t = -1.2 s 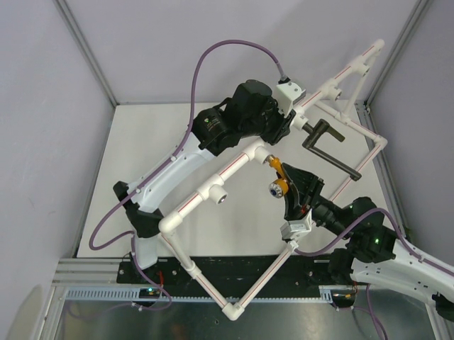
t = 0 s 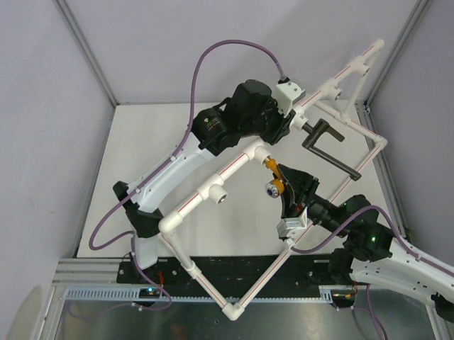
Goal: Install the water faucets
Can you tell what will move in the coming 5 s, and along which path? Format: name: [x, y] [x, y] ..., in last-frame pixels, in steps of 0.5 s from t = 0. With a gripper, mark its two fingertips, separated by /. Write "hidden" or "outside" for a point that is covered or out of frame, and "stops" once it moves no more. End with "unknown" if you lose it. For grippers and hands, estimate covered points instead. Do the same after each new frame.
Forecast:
robot's right gripper: [271, 173]/[274, 167] [271, 170]/[272, 165] [268, 170]/[269, 165] [266, 170]/[269, 163] [266, 171]/[270, 163] [265, 169]/[270, 161] [265, 167]/[270, 161] [266, 165]/[270, 162] [268, 163]/[269, 165] [269, 163]/[267, 168] [272, 165]/[269, 170]

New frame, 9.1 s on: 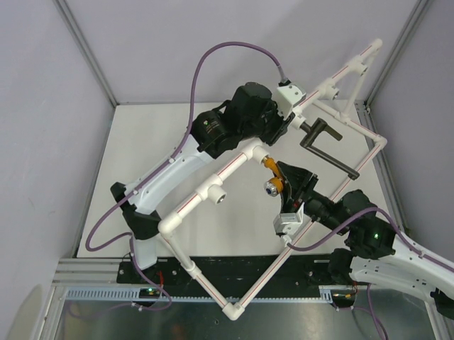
orange faucet with chrome knob: [275, 176] [273, 175] [272, 175] [270, 173] [270, 172] [272, 169] [275, 167] [278, 165] [281, 163] [282, 164] [284, 166]
robot's right gripper: [271, 169]/[274, 164] [270, 166]/[271, 161] [269, 164]/[269, 160] [266, 165]/[267, 160] [264, 167]/[267, 161] [262, 169]/[267, 162] [260, 170]/[266, 163] [259, 168]/[265, 163] [261, 164]/[263, 166] [263, 161]/[260, 167] [264, 163]/[260, 169]

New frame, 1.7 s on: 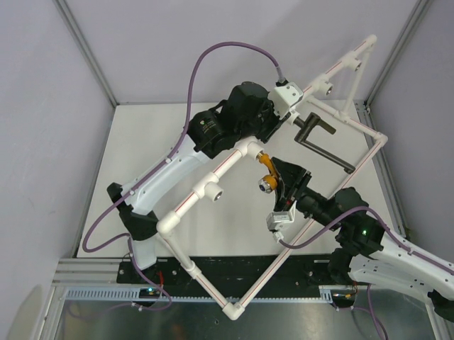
orange faucet with chrome knob: [270, 173] [271, 171] [273, 168] [277, 166] [280, 164] [282, 163] [282, 165] [286, 168] [291, 170] [291, 174] [290, 178]
robot's right gripper: [265, 165]/[267, 160] [263, 168]/[267, 161] [261, 170]/[267, 163] [260, 170]/[266, 164] [260, 166]/[264, 164] [263, 162]/[261, 167] [263, 162]/[259, 168] [268, 166]/[264, 172] [275, 169]/[271, 175] [273, 179]/[275, 179] [282, 176]/[287, 169]

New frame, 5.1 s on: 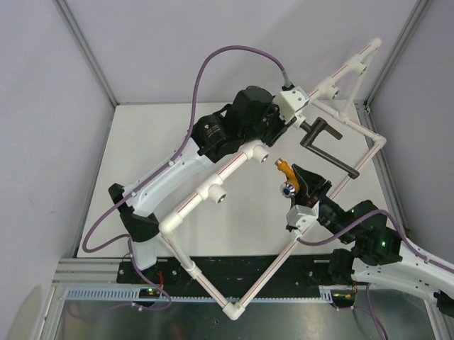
orange faucet with chrome knob: [289, 179] [284, 178] [279, 177] [277, 176] [275, 175] [273, 173] [272, 172] [270, 171] [269, 169] stops
robot's left gripper: [278, 121]/[284, 129] [278, 121]/[284, 129] [278, 122]/[284, 129] [278, 121]/[284, 129] [277, 120]/[283, 128] [276, 119]/[282, 127] [274, 119]/[280, 126] [273, 118]/[279, 125] stops
robot's right gripper: [284, 172]/[289, 166] [280, 165]/[283, 161] [276, 166]/[279, 161] [273, 165]/[276, 160] [272, 164]/[274, 159] [271, 164]/[272, 158] [269, 163]/[270, 158] [268, 163]/[269, 157] [265, 164]/[267, 157] [262, 162]/[265, 156] [261, 163]/[265, 156]

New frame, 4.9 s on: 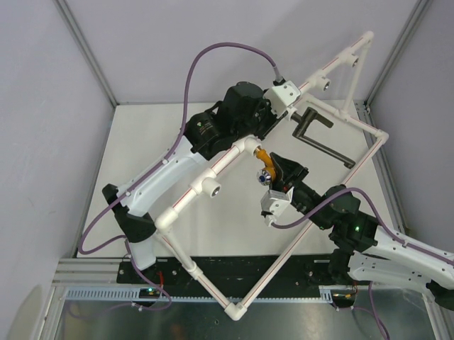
orange faucet with chrome knob: [267, 167] [268, 167] [269, 165] [271, 162] [272, 159] [274, 156] [277, 155] [282, 158] [286, 162] stops
robot's left gripper: [271, 115]/[277, 123] [272, 116]/[277, 123] [272, 116]/[277, 124] [271, 115]/[277, 123] [270, 114]/[276, 122] [268, 111]/[273, 119] [271, 113]/[276, 121] [278, 121]/[283, 128] [279, 122]/[284, 129] stops
robot's right gripper: [261, 162]/[265, 156] [260, 165]/[264, 158] [258, 167]/[263, 160] [256, 167]/[262, 160] [255, 167]/[260, 160] [250, 163]/[255, 159] [254, 166]/[258, 163] [263, 172]/[266, 171] [265, 170]/[265, 172] [267, 167]/[265, 171] [269, 175]/[274, 170]

